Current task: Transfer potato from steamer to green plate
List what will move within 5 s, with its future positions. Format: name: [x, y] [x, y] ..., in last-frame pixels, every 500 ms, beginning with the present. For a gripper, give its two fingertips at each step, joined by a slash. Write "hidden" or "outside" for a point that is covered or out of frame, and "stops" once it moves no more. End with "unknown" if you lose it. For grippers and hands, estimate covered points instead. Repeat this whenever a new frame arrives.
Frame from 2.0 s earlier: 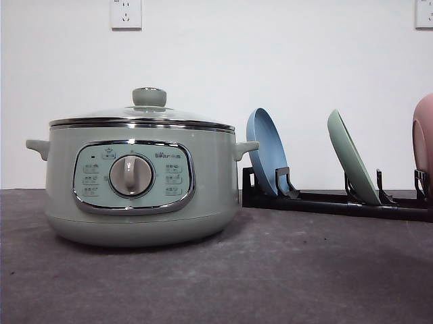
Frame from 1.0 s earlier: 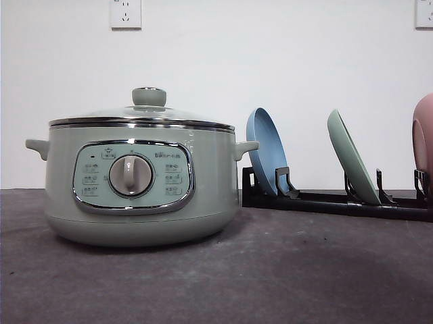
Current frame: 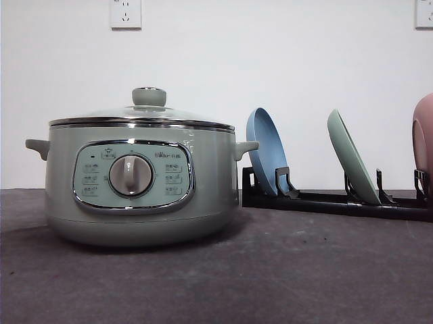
green plate: [354, 158] [354, 158] [354, 158] [354, 158] [354, 158] [354, 158] [354, 158] [354, 158] [354, 159] [356, 150] [365, 102]
robot's left gripper: outside outside [22, 4]/outside stops
robot's right gripper: outside outside outside outside outside/[404, 2] [328, 53]/[356, 66] [316, 109]/[341, 118] [323, 126]/[333, 130] [324, 127]/[324, 127] [318, 119]/[318, 119] [306, 47]/[306, 47]

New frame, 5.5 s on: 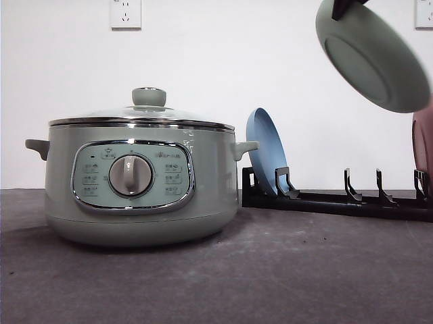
green plate: [373, 54] [365, 121] [357, 187] [361, 240] [355, 263] stops
robot's left gripper: [23, 3]/outside [23, 3]/outside [23, 3]/outside [23, 3]/outside [23, 3]/outside [23, 3]/outside [23, 3]/outside [23, 3]/outside outside [142, 60]/[171, 46] [161, 105]/[189, 98]
robot's right gripper: [327, 19]/[327, 19] [339, 83]/[339, 83] [320, 177]/[320, 177] [320, 268]/[320, 268] [296, 309]/[313, 283] [233, 111]/[258, 115] outside outside outside outside outside

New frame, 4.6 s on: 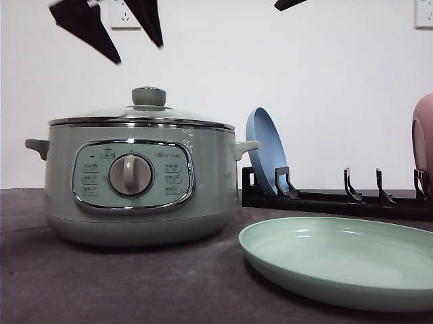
glass steamer lid: [143, 113] [143, 113] [143, 113] [143, 113] [143, 113] [143, 113] [143, 113] [118, 94] [67, 61] [38, 56] [16, 58]
robot's left gripper: [148, 75]/[177, 63] [162, 110]/[190, 103] [163, 116]/[191, 110] [162, 116]/[190, 110] [163, 121]/[190, 115] [171, 120]/[182, 117] [176, 117]/[176, 117] [169, 95]/[169, 95] [105, 54]/[106, 54] [51, 54]/[51, 54] [46, 54]/[46, 54]
robot's right gripper: outside outside outside outside outside outside outside outside outside outside outside/[227, 6]

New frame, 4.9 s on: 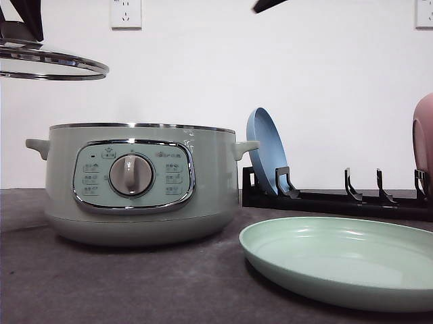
glass steamer lid: [17, 58] [12, 59] [9, 59] [9, 59] [9, 59] [10, 59] [11, 58] [31, 56] [60, 53] [79, 51] [93, 48]
brown potato: hidden hidden hidden hidden hidden hidden [183, 46] [254, 9] [323, 56] [356, 174] [358, 232]
robot's left gripper: [46, 54]/[46, 54] [41, 54]/[41, 54] [38, 55]/[38, 55] [38, 55]/[38, 55] [38, 55]/[38, 55] [38, 55]/[38, 55] [39, 55]/[39, 55] [61, 54]/[61, 54] [102, 49]/[102, 49] [119, 46]/[119, 46] [127, 45]/[127, 45]
robot's right gripper: outside/[242, 0] [153, 48]/[179, 66] [122, 123]/[153, 133] [122, 154]/[154, 160] [117, 168]/[149, 172] [130, 172]/[140, 173] [149, 79]/[159, 83] outside [308, 41]/[319, 47] [329, 156]/[342, 161] [326, 225]/[344, 230]

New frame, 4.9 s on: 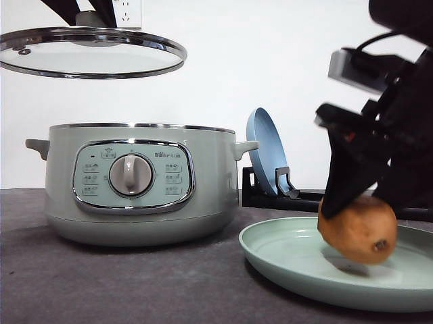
glass steamer lid: [89, 49] [109, 45] [124, 70] [137, 102] [140, 108] [143, 111] stops
brown potato: [357, 229] [360, 242] stops
robot's left gripper: [124, 45]/[124, 45] [145, 41]/[145, 41] [160, 67]/[160, 67] [171, 98]/[171, 98] [174, 108]/[174, 108] [176, 113]/[176, 113] [178, 118]/[178, 118] [176, 121]/[176, 121] [166, 123]/[191, 121] [157, 43]/[181, 37] outside
robot's right gripper: [327, 215]/[340, 219] [312, 233]/[362, 245] [301, 118]/[346, 137] [314, 48]/[357, 73] [319, 49]/[362, 72] [319, 49]/[363, 72] [319, 49]/[362, 72] [319, 49]/[362, 72] [319, 49]/[362, 72] [316, 47]/[359, 72] [310, 49]/[351, 81]

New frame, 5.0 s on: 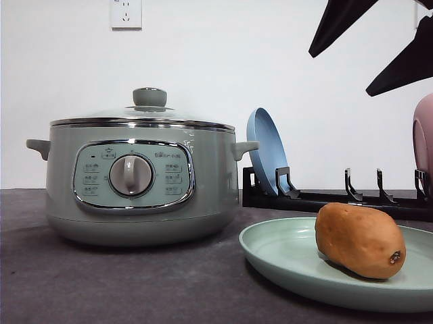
robot's right gripper: [310, 49]/[351, 81] [326, 64]/[342, 78] [334, 71]/[334, 71] stops

